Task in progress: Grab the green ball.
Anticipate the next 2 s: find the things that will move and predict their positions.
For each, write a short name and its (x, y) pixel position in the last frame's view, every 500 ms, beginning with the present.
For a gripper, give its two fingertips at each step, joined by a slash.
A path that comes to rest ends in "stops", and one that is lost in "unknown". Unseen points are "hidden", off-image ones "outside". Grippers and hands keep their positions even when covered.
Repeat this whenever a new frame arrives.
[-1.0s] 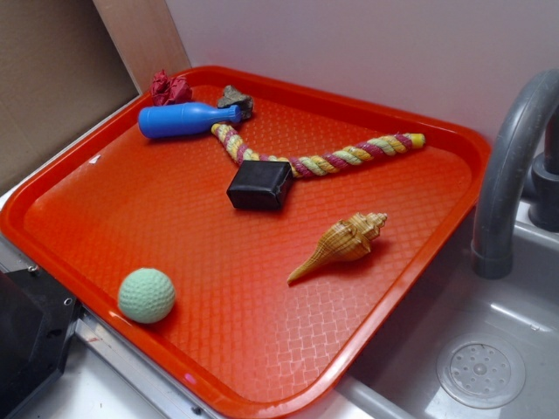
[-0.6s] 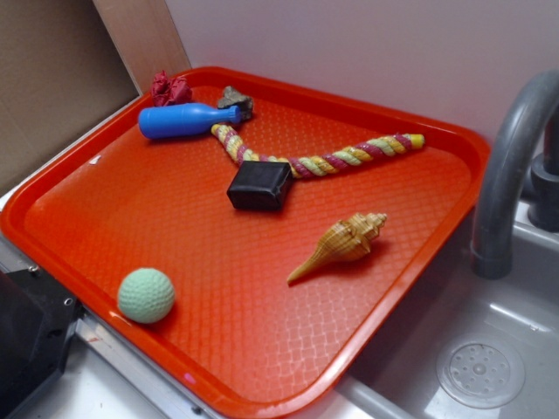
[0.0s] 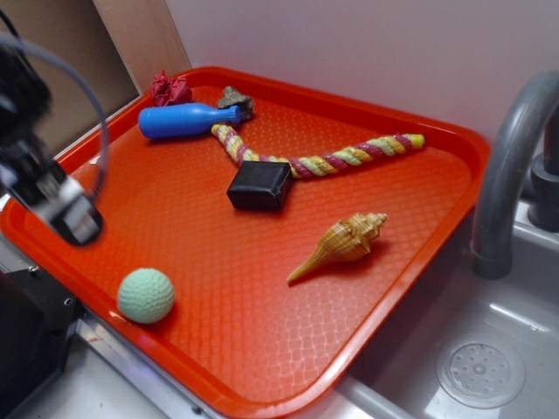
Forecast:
green ball: (146, 296) (140, 282) (112, 214) (84, 146) (56, 79)
robot's right gripper: (59, 201)/(96, 223) (121, 242)/(154, 269) (162, 267)/(191, 294) (148, 248)/(168, 268) (73, 63)/(96, 69)

